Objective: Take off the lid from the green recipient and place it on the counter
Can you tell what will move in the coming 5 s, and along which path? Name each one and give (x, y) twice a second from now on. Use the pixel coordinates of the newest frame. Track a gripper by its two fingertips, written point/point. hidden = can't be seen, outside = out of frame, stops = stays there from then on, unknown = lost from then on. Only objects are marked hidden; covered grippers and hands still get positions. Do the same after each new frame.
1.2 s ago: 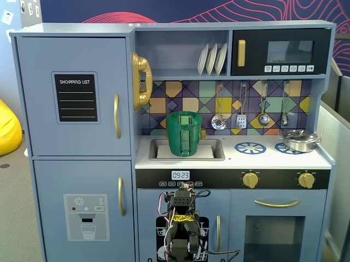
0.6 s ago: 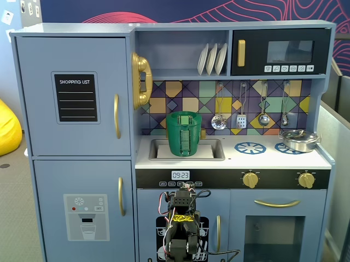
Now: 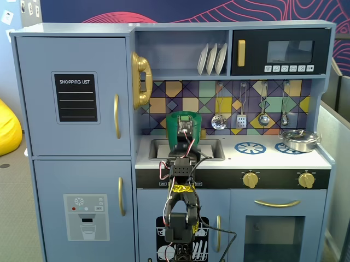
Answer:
green lid: (184, 118) (184, 118) (184, 118) (184, 118) (184, 118) (184, 116) (188, 111) (233, 111) (247, 131) (247, 143) (247, 151)
black robot gripper: (181, 136)/(187, 136) (180, 129)/(190, 129) (180, 122)/(193, 122) (179, 118)/(194, 118) (179, 118)/(192, 118) (180, 117)/(189, 116) (183, 113)/(193, 112) (223, 113)/(233, 113) (237, 133)/(246, 134) (238, 144)/(247, 145) (237, 150)/(247, 151)

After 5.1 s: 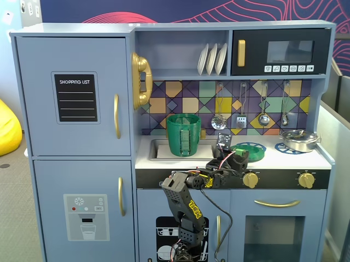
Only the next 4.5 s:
black robot gripper: (237, 152)/(247, 153) (222, 145)/(233, 146) (207, 138)/(219, 140) (191, 150)/(204, 151) (181, 174)/(191, 174) (181, 188)/(187, 188) stops

